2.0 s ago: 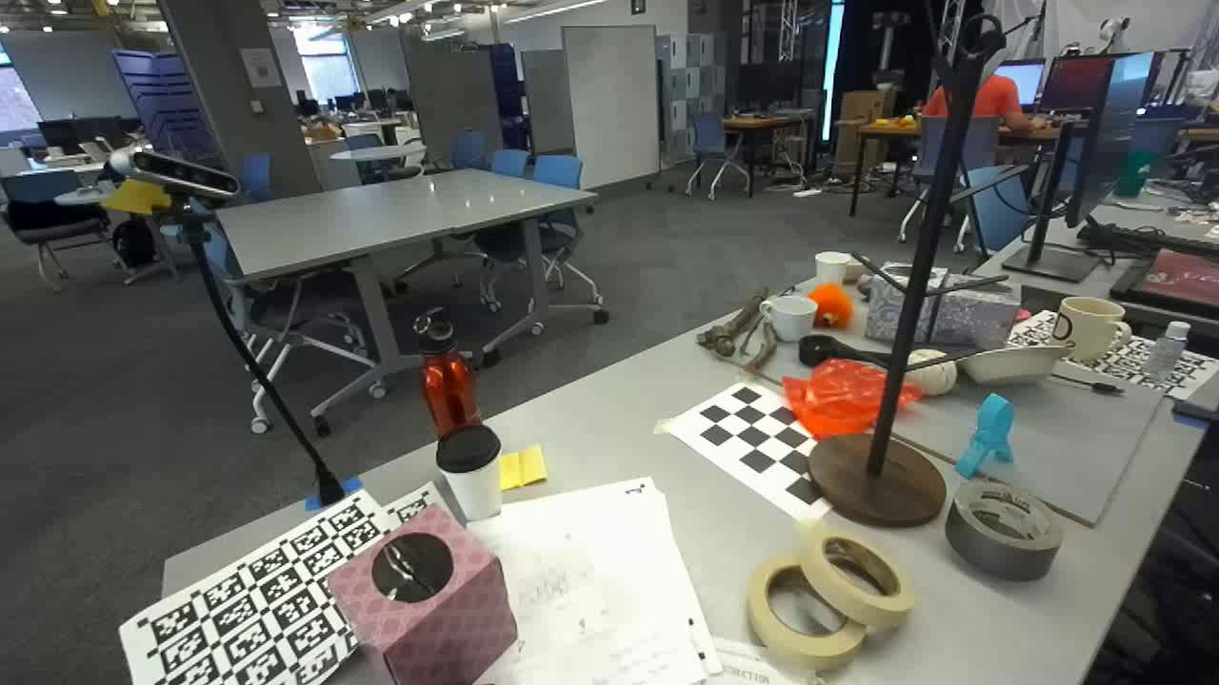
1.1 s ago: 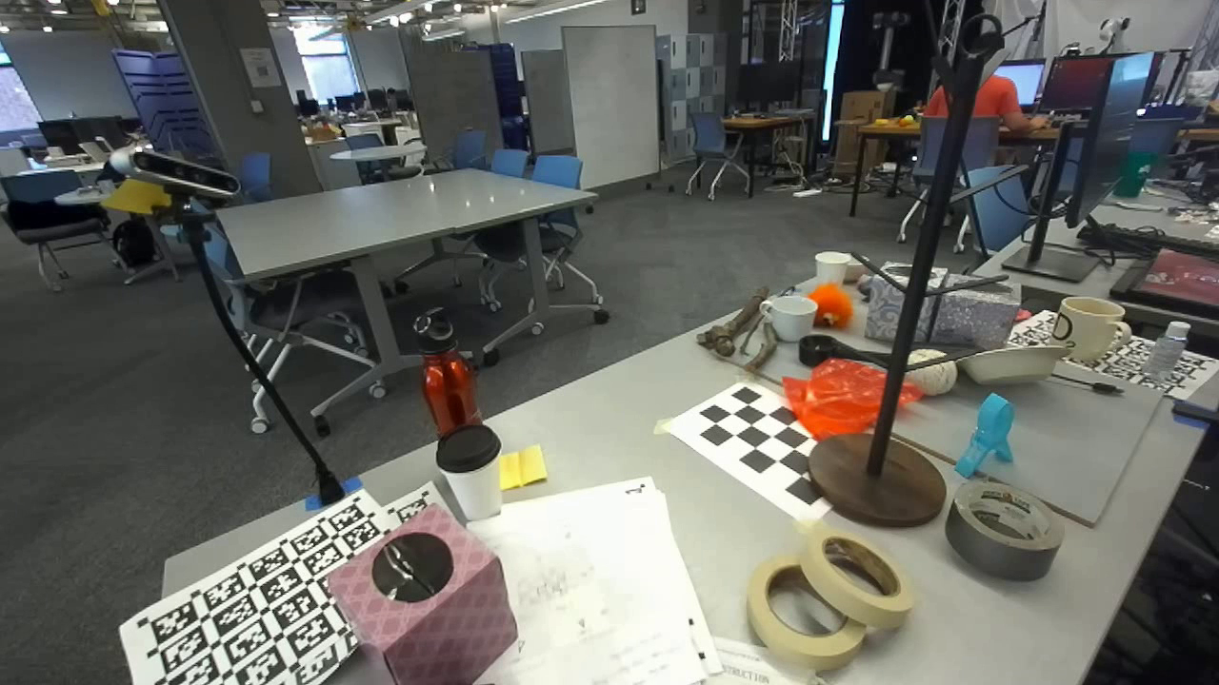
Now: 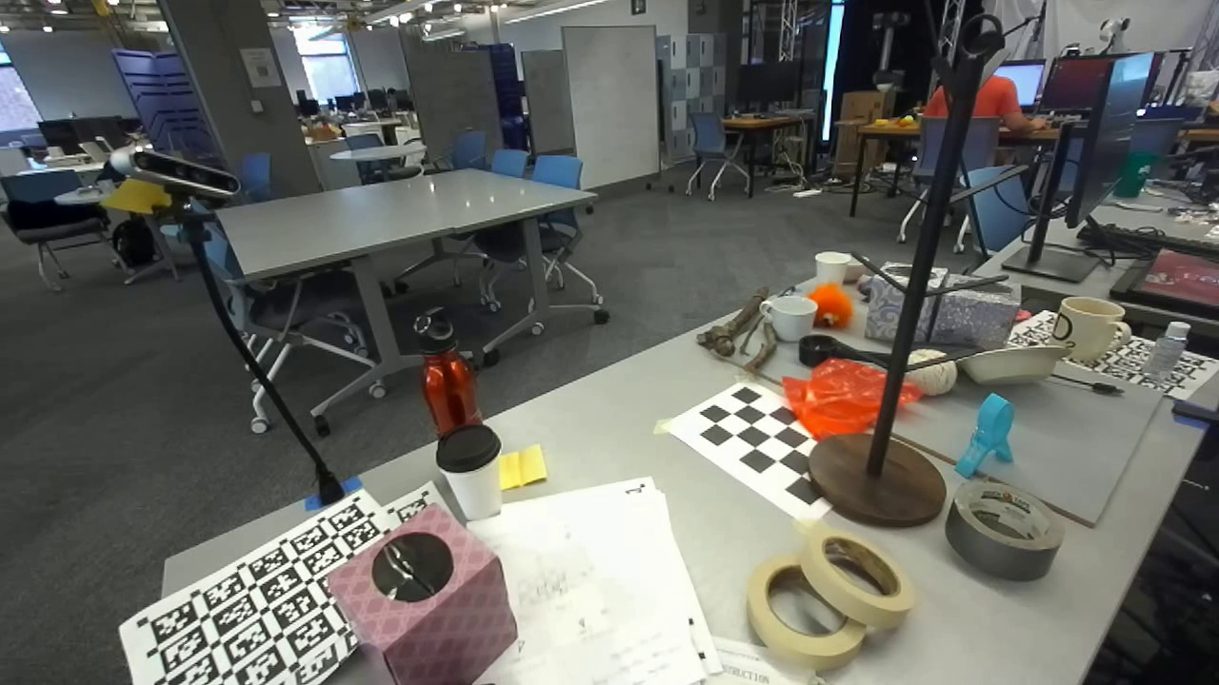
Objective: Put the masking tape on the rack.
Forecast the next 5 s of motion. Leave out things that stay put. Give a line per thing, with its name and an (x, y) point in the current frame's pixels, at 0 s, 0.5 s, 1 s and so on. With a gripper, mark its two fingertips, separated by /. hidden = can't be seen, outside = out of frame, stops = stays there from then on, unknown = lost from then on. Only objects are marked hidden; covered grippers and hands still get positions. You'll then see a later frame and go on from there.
gripper: outside outside (1211, 399)/(1217, 473) (1146, 395)/(1142, 464) (1051, 440)/(1041, 509) (980, 483)/(968, 555) (939, 493)/(922, 562) (941, 507)/(925, 576) (923, 546)/(906, 616) (886, 555)/(867, 624) (856, 562)/(833, 625)

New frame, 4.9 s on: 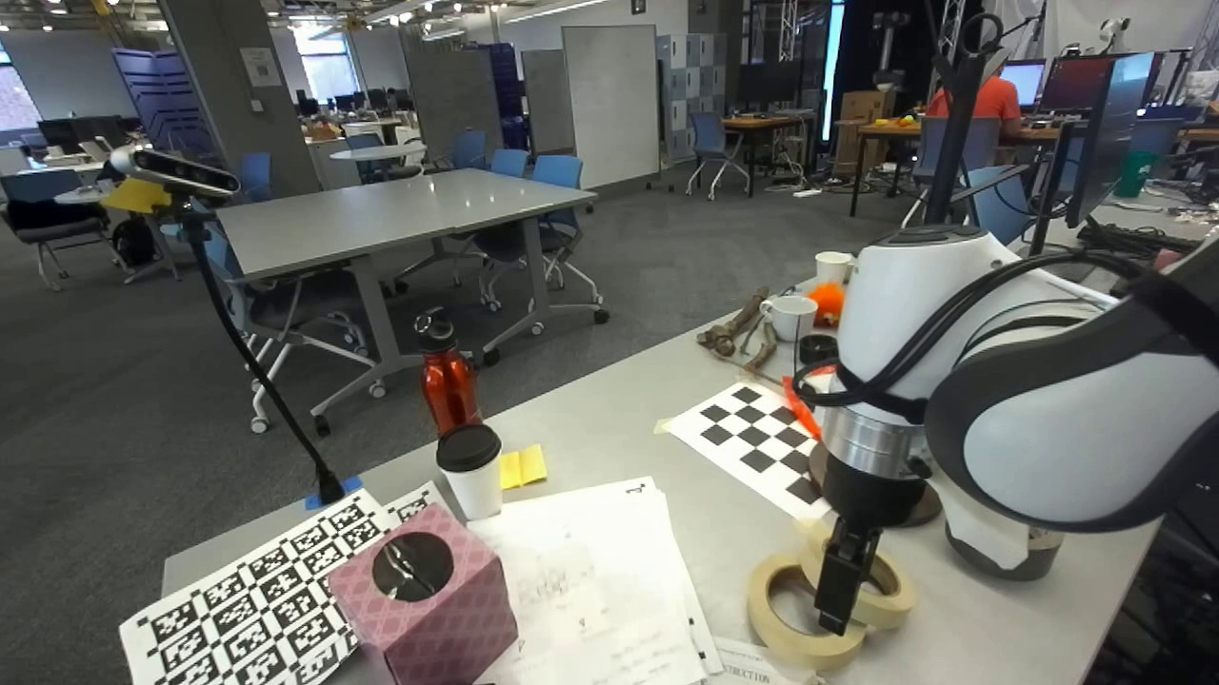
beige masking tape roll: (855, 575) (855, 575) (855, 575) (863, 564) (881, 552) (913, 520) (931, 456) (975, 397) (1017, 353) (1031, 343) (1046, 316)
gripper: (858, 560)/(835, 623) (857, 573)/(833, 633) (847, 590)/(832, 627) (845, 598)/(840, 612) (867, 576)/(862, 591) (909, 559)/(909, 578) (921, 486)/(923, 507) (971, 434)/(975, 456) (1014, 384)/(1018, 405) (1020, 389)/(1024, 411) (1032, 355)/(1034, 375)

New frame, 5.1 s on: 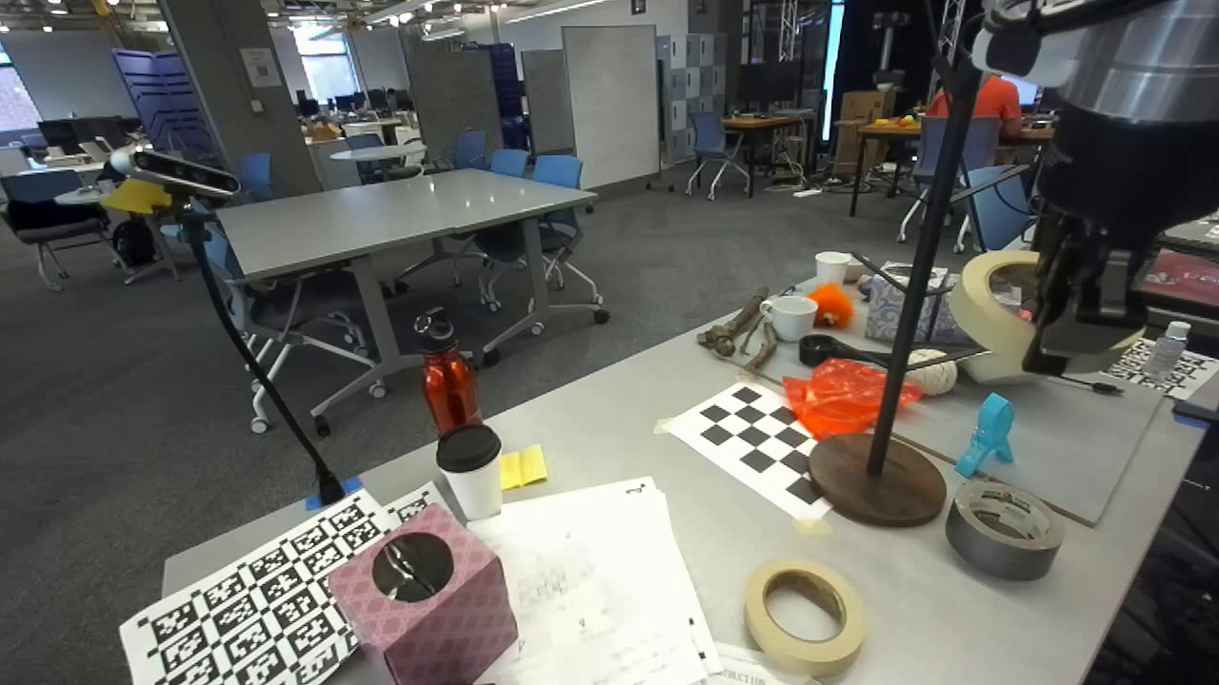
beige masking tape roll: (1048, 312) (1097, 238) (1147, 185) (1139, 155) (1115, 153) (1119, 160) (1123, 161) (1139, 150) (1127, 151) (1089, 165) (1054, 178)
gripper: (1036, 346)/(1038, 365) (1082, 267)/(1080, 284) (1126, 213)/(1120, 228) (1108, 178)/(1101, 191) (1087, 178)/(1077, 189) (1089, 185)/(1077, 196) (1088, 188)/(1076, 199) (1110, 173)/(1097, 182) (1106, 164)/(1096, 171) (1070, 182)/(1064, 188) (1038, 193)/(1033, 198)

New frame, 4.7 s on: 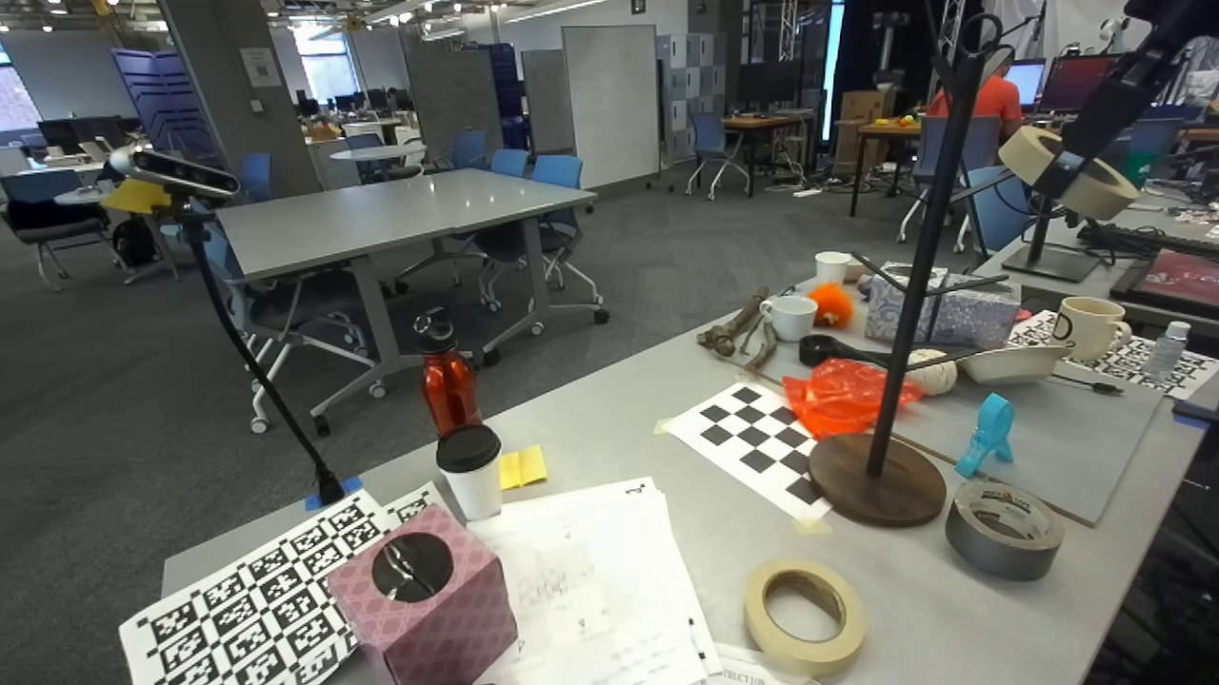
beige masking tape roll: (1069, 173) (1041, 183) (977, 211) (965, 222) stops
gripper: (1053, 188)/(1048, 193) (1027, 198)/(1023, 202) (1017, 202)/(1010, 208) (1027, 184)/(1011, 198) (1041, 180)/(1021, 197) (1073, 185)/(1046, 209) (1115, 208)/(1084, 236) (1157, 213)/(1126, 249) (1204, 176)/(1177, 217) (1211, 153)/(1182, 195) (1212, 155)/(1182, 196)

